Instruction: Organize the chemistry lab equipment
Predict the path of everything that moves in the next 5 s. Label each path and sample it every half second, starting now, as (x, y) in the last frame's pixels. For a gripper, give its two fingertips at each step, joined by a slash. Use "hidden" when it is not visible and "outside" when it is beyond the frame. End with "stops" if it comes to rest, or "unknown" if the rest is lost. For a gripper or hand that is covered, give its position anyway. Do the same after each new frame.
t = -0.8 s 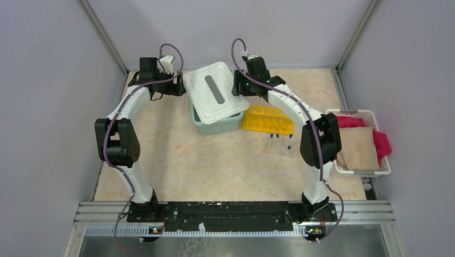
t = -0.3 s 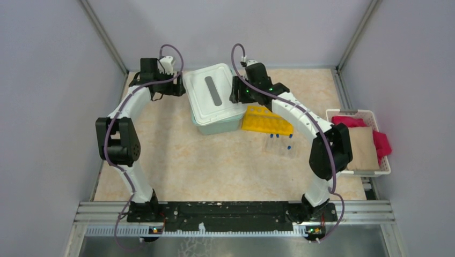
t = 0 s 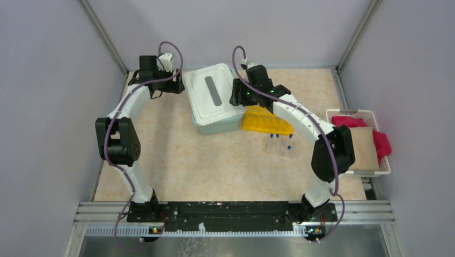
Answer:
robot's left gripper: (170, 86)/(185, 88) (171, 84)/(185, 86) (165, 90)/(181, 93) (171, 101)/(186, 103) (173, 98)/(187, 100) (175, 97)/(188, 98) (176, 93)/(189, 94) (177, 83)/(189, 84) (178, 79)/(190, 80) (167, 74)/(183, 76) (148, 104)/(166, 105)
robot's right gripper: (230, 102)/(240, 101) (230, 102)/(242, 102) (234, 85)/(244, 86) (235, 89)/(242, 90) (235, 94)/(241, 96) (234, 95)/(240, 96) (233, 91)/(240, 92) (229, 72)/(236, 74) (231, 78)/(237, 79) (230, 69)/(249, 72) (277, 82)/(299, 89)

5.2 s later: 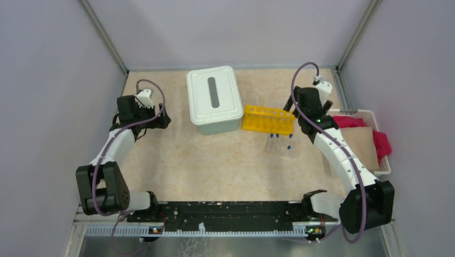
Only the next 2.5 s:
robot's left gripper: (153, 118)/(170, 119) (159, 125)/(175, 127) (158, 123)/(174, 125) stops
robot's right gripper: (291, 103)/(312, 113) (306, 125)/(325, 135) (311, 130)/(330, 140) (303, 126)/(324, 133) (300, 123)/(321, 128) (300, 122)/(320, 127)

